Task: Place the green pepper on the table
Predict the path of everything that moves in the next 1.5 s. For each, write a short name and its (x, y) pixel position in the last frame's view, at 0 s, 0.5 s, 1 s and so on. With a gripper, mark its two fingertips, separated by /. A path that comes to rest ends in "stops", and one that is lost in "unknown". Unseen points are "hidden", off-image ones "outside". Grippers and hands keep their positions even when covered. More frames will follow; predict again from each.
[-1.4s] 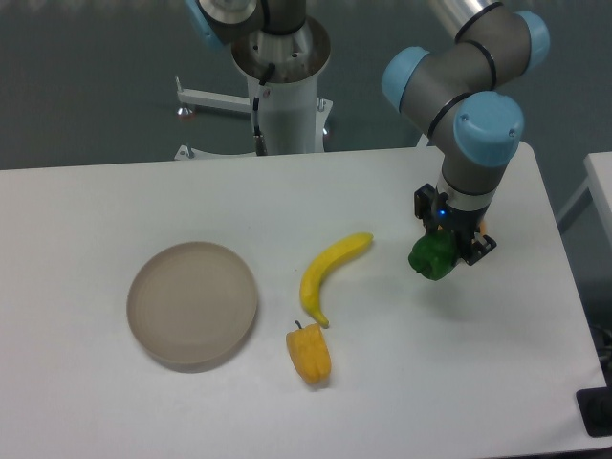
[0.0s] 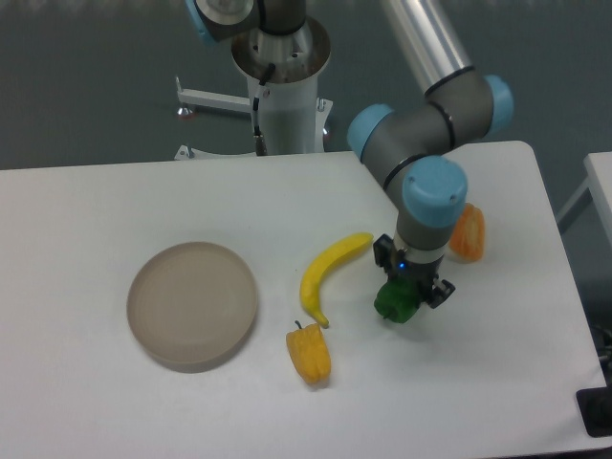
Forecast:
gripper: (408, 292)/(405, 289) (422, 312)/(383, 280) (451, 288)/(407, 258) (478, 236)/(436, 203)

